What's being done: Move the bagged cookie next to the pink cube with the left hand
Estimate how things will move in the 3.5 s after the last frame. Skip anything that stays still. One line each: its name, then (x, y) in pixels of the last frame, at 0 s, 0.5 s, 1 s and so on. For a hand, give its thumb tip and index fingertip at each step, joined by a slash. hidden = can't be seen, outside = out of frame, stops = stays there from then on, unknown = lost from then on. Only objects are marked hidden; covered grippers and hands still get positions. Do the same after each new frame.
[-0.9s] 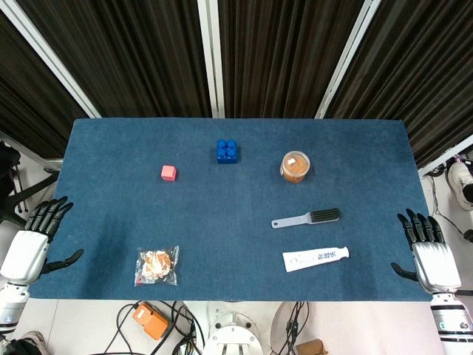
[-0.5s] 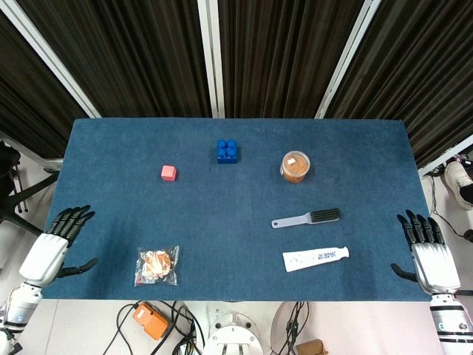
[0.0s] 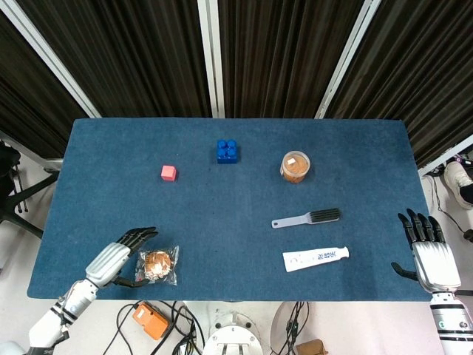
bagged cookie: (157, 266) (157, 266) (154, 243) (157, 212) (168, 193) (176, 195) stops
left robot hand: (148, 281)/(157, 233) (160, 283)/(171, 237) (161, 252)/(164, 222) (167, 217)/(165, 196) (178, 198)/(173, 178) (181, 203)/(180, 175) (163, 208)/(163, 165) (84, 266)/(77, 216)

